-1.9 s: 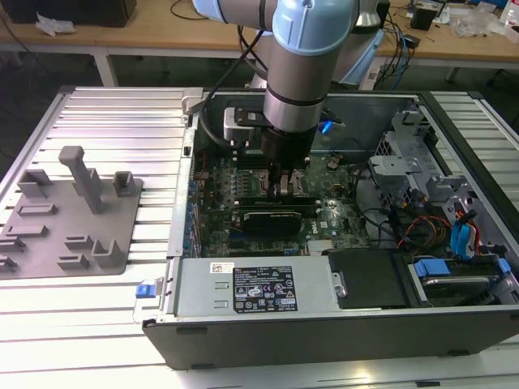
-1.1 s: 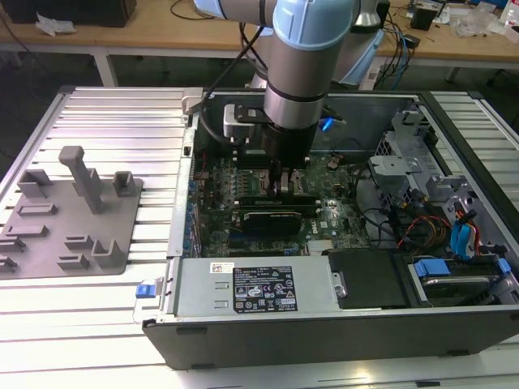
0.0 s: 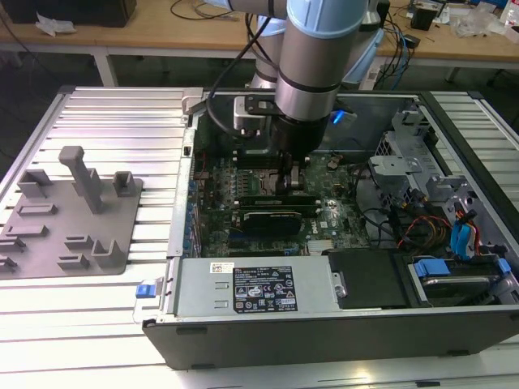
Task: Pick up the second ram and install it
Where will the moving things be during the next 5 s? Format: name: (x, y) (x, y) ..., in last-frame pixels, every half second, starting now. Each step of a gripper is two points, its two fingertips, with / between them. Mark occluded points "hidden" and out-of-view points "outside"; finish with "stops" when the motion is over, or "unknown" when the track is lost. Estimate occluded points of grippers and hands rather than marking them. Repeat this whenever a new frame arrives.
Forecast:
gripper: (278, 201)/(278, 204) (279, 203)/(279, 203) (280, 201)/(280, 201) (280, 201)/(280, 201) (279, 201)/(279, 201) (280, 201)/(280, 201) (281, 201)/(281, 201) (287, 201)/(287, 201) (291, 201)/(291, 201) stops

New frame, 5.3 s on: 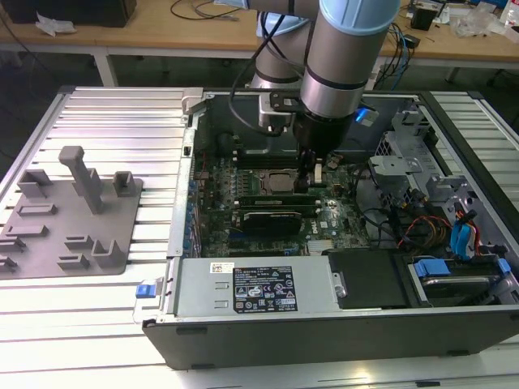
gripper: (297, 200)/(297, 200) (299, 200)/(299, 200) (302, 200)/(302, 200) (304, 200)/(304, 200) (305, 200)/(305, 200) (307, 200)/(307, 200) (309, 202)/(309, 202) (310, 203)/(310, 203) (309, 206)/(309, 206) (309, 206)/(309, 206) (310, 200)/(310, 200)

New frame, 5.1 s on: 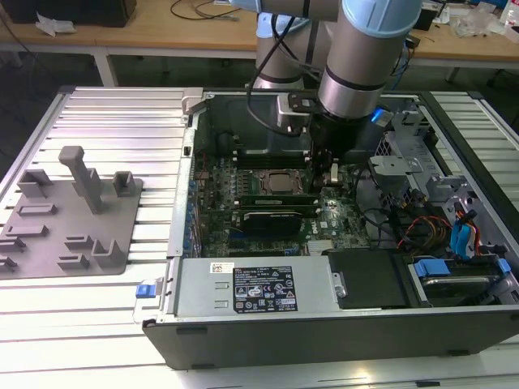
gripper: (311, 200)/(311, 200) (309, 200)/(309, 200) (280, 200)/(280, 200) (263, 201)/(263, 201) (261, 201)/(261, 201) (260, 205)/(260, 205) (260, 206)/(260, 206) (260, 207)/(260, 207) (260, 207)/(260, 207) (261, 200)/(261, 200) (264, 198)/(264, 198)

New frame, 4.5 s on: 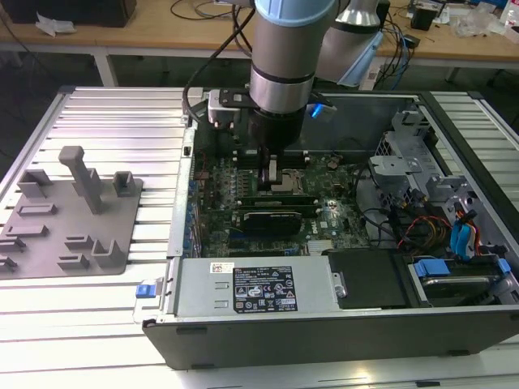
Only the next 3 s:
gripper: (261, 200)/(261, 200) (264, 198)/(264, 198) (264, 198)/(264, 198) (265, 198)/(265, 198) (270, 198)/(270, 198) (276, 198)/(276, 198) (278, 198)/(278, 198)

